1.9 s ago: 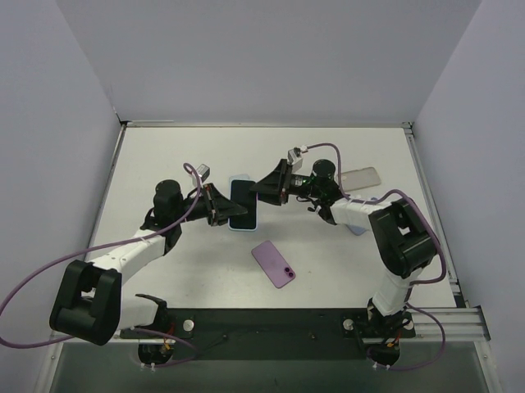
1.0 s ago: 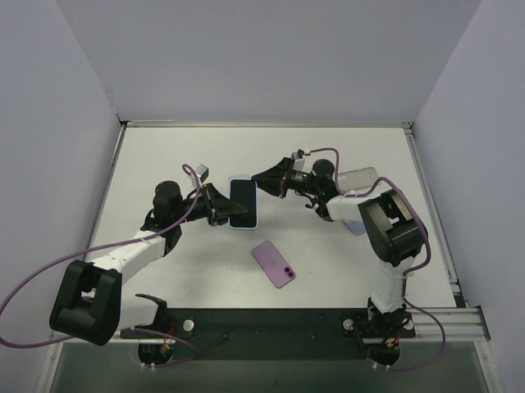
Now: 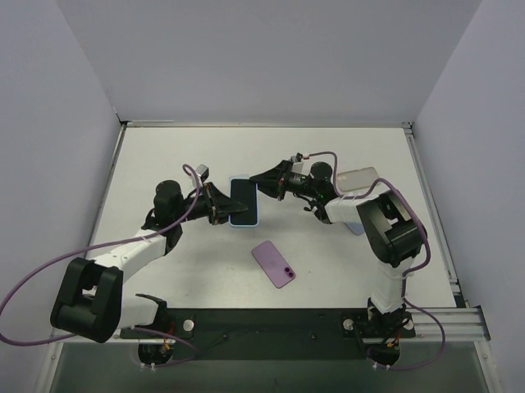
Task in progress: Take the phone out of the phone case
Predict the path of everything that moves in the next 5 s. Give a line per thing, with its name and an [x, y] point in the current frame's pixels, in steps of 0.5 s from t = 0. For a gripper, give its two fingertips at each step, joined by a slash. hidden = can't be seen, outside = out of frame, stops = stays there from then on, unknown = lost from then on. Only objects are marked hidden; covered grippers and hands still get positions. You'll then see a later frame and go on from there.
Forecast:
black phone: [244, 202] [247, 185] [247, 181] [245, 178] [245, 175] [244, 170] [241, 164] [243, 165] [255, 179] [265, 191] [267, 195]
light blue phone case: [244, 203] [247, 185] [247, 182] [245, 179] [245, 176] [244, 170] [241, 164] [243, 166] [255, 179] [265, 191] [267, 195]
robot's left gripper: [247, 209]/[247, 207] [250, 191]/[250, 190] [251, 189]/[251, 187] [250, 186]/[250, 184] [250, 185]/[249, 183] [248, 178]/[248, 177] [245, 171]/[245, 171] [244, 172]/[243, 172] [250, 178]/[250, 177] [268, 200]/[268, 199] [270, 202]/[270, 201]
robot's right gripper: [250, 179]/[250, 182] [255, 156]/[254, 162] [255, 167]/[255, 170] [251, 158]/[250, 162] [251, 158]/[251, 160] [251, 147]/[250, 151] [247, 138]/[245, 142] [269, 123]/[266, 133] [287, 157]/[296, 164] [293, 180]/[302, 185] [286, 167]/[289, 173]

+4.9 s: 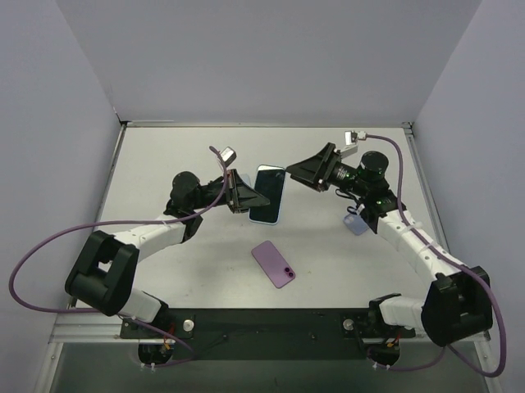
black phone: [267, 195] [267, 193] [266, 191] [260, 171] [255, 156] [251, 153] [247, 149] [243, 151] [249, 165] [252, 171] [258, 186]
light blue phone case: [267, 195] [267, 193] [266, 191] [260, 171] [255, 156] [251, 153] [247, 149] [243, 151] [249, 165] [252, 171] [258, 187]
robot's left gripper: [270, 202]/[270, 201] [270, 201]/[270, 200] [269, 199]/[269, 198] [266, 178]/[265, 178] [262, 165]/[261, 165] [259, 163]/[258, 163] [257, 160]/[255, 160] [252, 162]/[250, 163] [256, 176]/[255, 177] [259, 181]/[258, 181] [266, 196]/[264, 195]
robot's right gripper: [288, 168]/[291, 174] [281, 167]/[281, 171] [280, 165]/[279, 167] [274, 136]/[272, 139] [266, 120]/[263, 124] [263, 116]/[260, 119] [259, 111]/[255, 114] [254, 110]/[250, 113] [262, 129]/[261, 131] [260, 142]/[261, 144] [258, 165]/[260, 168]

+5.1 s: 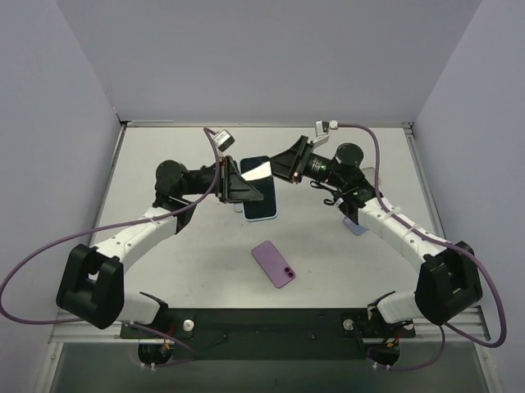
black phone: [258, 188] [259, 197] [258, 206] [258, 212] [261, 212] [274, 210] [280, 219] [293, 214] [301, 223] stops
light blue phone case: [258, 189] [259, 198] [258, 207] [258, 212] [262, 213] [275, 211] [282, 220] [295, 216] [304, 225] stops
robot's left gripper: [266, 197]/[265, 196] [266, 204]/[265, 203] [264, 215]/[263, 215] [263, 222]/[261, 222] [268, 218]/[267, 218] [280, 215]/[280, 214] [282, 200]/[283, 192] [273, 199]/[282, 189] [260, 197]/[274, 187] [255, 203]/[270, 194] [258, 206]/[275, 196]
robot's right gripper: [258, 167]/[259, 170] [258, 172]/[258, 174] [261, 186]/[262, 189] [259, 194]/[259, 195] [262, 190]/[263, 190] [279, 190]/[280, 191] [288, 203]/[290, 205] [301, 198]/[304, 200] [305, 209]/[308, 209] [301, 210]/[304, 211] [297, 214]/[302, 214]

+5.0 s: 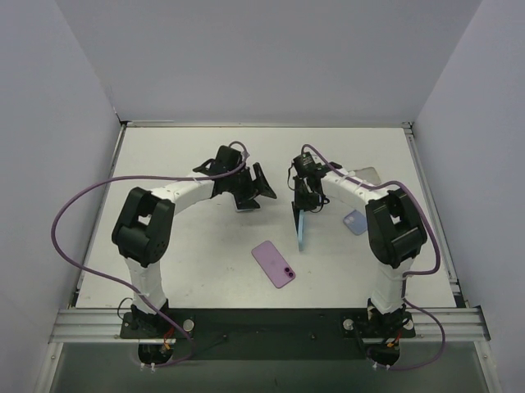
black phone: [298, 225] [297, 225] [297, 225] [297, 225] [297, 225] [298, 225] [299, 226] [289, 218] [271, 204] [247, 193] [209, 203]
light blue phone case: [301, 228] [301, 228] [302, 228] [302, 228] [303, 228] [303, 228] [305, 229] [311, 221] [319, 205] [327, 193] [327, 196]
robot's left gripper: [259, 206]/[275, 197] [270, 215]/[285, 204] [274, 213]/[289, 200] [279, 210]/[292, 197] [279, 215]/[292, 204] [287, 211]/[292, 206] [286, 210]/[290, 208] [282, 211]/[285, 209] [275, 191]/[275, 191] [236, 176]/[236, 176] [187, 194]/[187, 194]
robot's right gripper: [297, 214]/[302, 214] [297, 214]/[303, 215] [297, 214]/[300, 215] [294, 214]/[297, 214] [294, 214]/[297, 214] [294, 212]/[297, 212] [296, 211]/[299, 212] [311, 213]/[314, 213] [322, 202]/[325, 203] [323, 176]/[336, 183] [342, 173]/[365, 185]

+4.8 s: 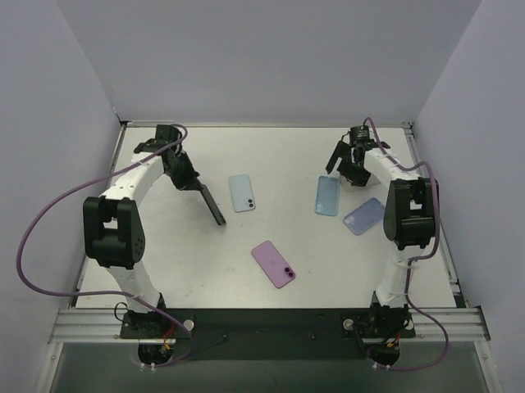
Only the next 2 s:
black phone: [212, 204] [204, 201] [197, 198] [200, 200] [203, 201]
robot's left gripper: [201, 188]/[201, 188] [172, 185]/[172, 185] [185, 180]/[192, 179] [184, 171]/[206, 168] [179, 205]/[202, 201]
robot's right gripper: [331, 173]/[352, 184] [340, 196]/[363, 209] [328, 217]/[352, 229] [332, 214]/[357, 226] [333, 210]/[358, 222]

